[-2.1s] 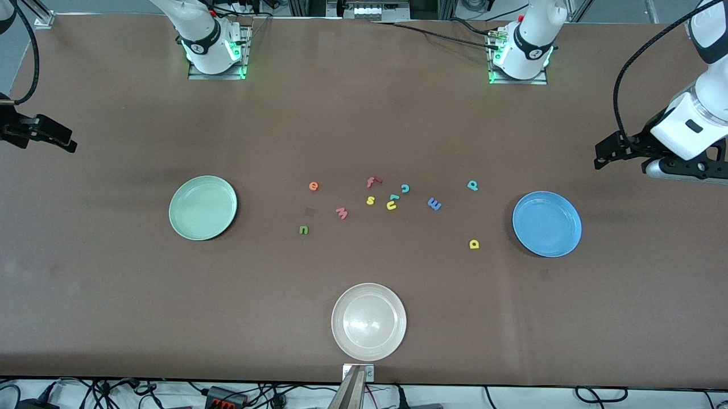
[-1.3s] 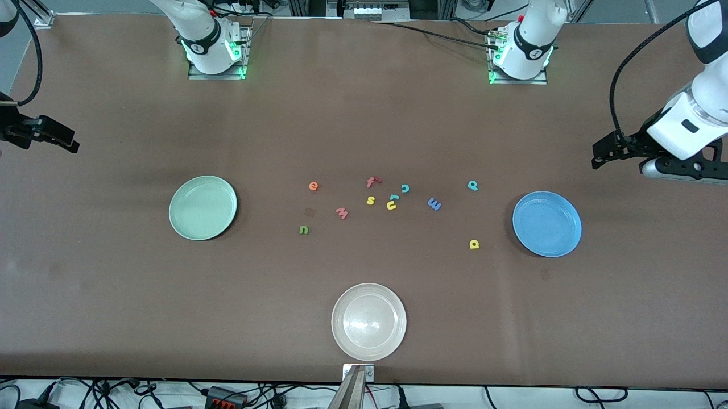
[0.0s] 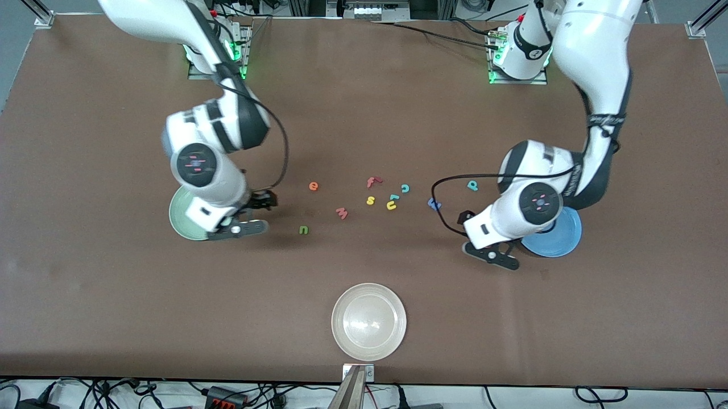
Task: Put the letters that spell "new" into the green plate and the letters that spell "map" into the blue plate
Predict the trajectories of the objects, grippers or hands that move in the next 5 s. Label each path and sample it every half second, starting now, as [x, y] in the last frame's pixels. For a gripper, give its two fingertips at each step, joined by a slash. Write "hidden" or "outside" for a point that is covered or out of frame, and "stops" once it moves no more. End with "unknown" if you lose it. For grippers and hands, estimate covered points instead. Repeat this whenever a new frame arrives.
green letter n: [304, 229] hidden [304, 229] hidden hidden hidden hidden hidden hidden hidden [207, 206]
robot's left gripper: [465, 226]/[496, 237] [453, 235]/[483, 238] [458, 239]/[488, 241] [459, 242]/[490, 243] [466, 246]/[483, 247] [469, 246]/[478, 247] [475, 249]/[484, 249] [514, 240]/[524, 241] [541, 226]/[550, 227] [540, 223]/[551, 225] [533, 224]/[563, 229]
robot's right gripper: [235, 213]/[269, 208] [277, 221]/[305, 219] [283, 225]/[305, 226] [289, 228]/[310, 229] [292, 229]/[310, 230] [298, 230]/[306, 230] [284, 231]/[293, 231] [218, 208]/[227, 208] [198, 203]/[207, 203] [195, 205]/[221, 205] [264, 197]/[293, 197]

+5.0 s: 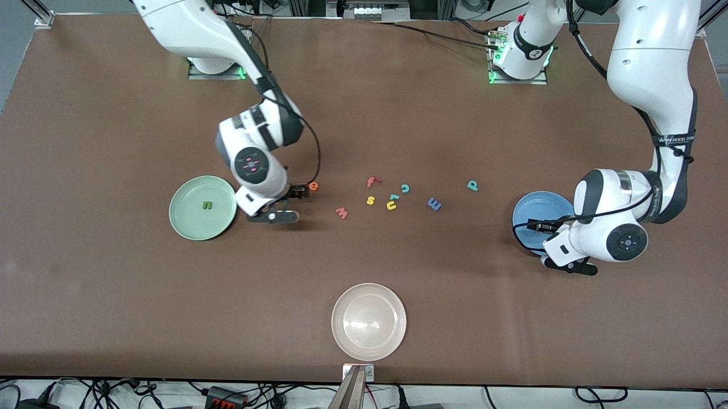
orange letter e: [314, 185] hidden hidden hidden hidden hidden hidden hidden hidden hidden [217, 204]
robot's left gripper: [533, 224]/[564, 230] [495, 210]/[526, 218] [445, 208]/[474, 220] [422, 205]/[451, 201] [425, 214]/[449, 199] [428, 208]/[438, 202] [430, 207]/[436, 202] [484, 214]/[493, 212] [530, 225]/[539, 226] [519, 224]/[539, 227] [481, 194]/[512, 204]
robot's right gripper: [271, 196]/[299, 196] [295, 187]/[316, 191] [301, 184]/[321, 188] [303, 185]/[320, 189] [309, 186]/[317, 188] [281, 195]/[290, 197] [202, 204]/[211, 205] [210, 201]/[219, 201] [202, 208]/[229, 208] [248, 216]/[278, 205] [305, 213]/[322, 203]

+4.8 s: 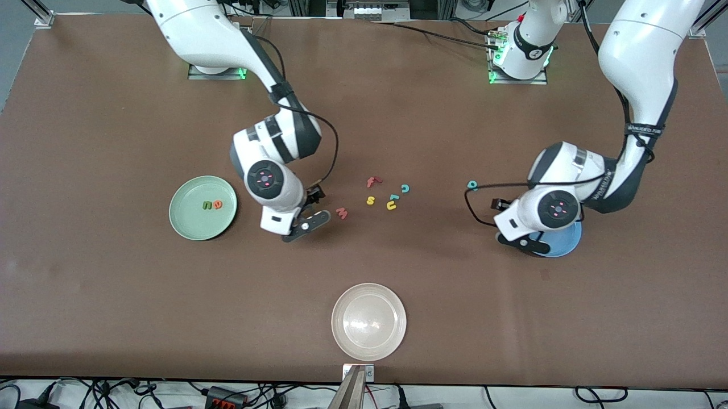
robot's left gripper: [499, 206]/[531, 213] [463, 181]/[491, 193] [465, 183]/[487, 195] [466, 181]/[485, 192] [467, 183]/[480, 190] [469, 184]/[478, 189] [476, 189]/[486, 195] [533, 210]/[544, 216] [535, 211]/[557, 222] [540, 214]/[573, 229] [556, 200]/[594, 215]
robot's right gripper: [290, 215]/[315, 201] [319, 213]/[334, 203] [331, 215]/[345, 205] [333, 217]/[345, 208] [338, 214]/[345, 209] [266, 225]/[275, 222] [200, 213]/[209, 212] [180, 204]/[189, 204] [184, 203]/[194, 203] [161, 210]/[192, 210] [124, 211]/[160, 212]

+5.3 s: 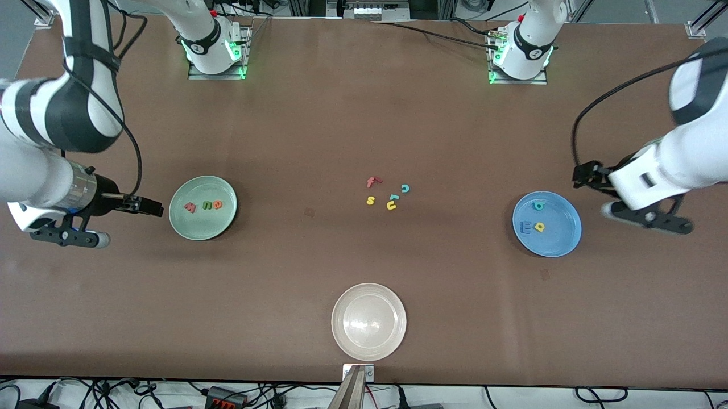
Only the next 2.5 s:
robot's left gripper: [576, 184]/[619, 195] [605, 183]/[652, 188] [593, 149]/[638, 150] [589, 149]/[632, 150] stops
robot's right gripper: [123, 207]/[159, 212] [44, 187]/[86, 195] outside/[39, 174] [9, 165]/[52, 172] [13, 160]/[56, 167] [16, 160]/[58, 167]

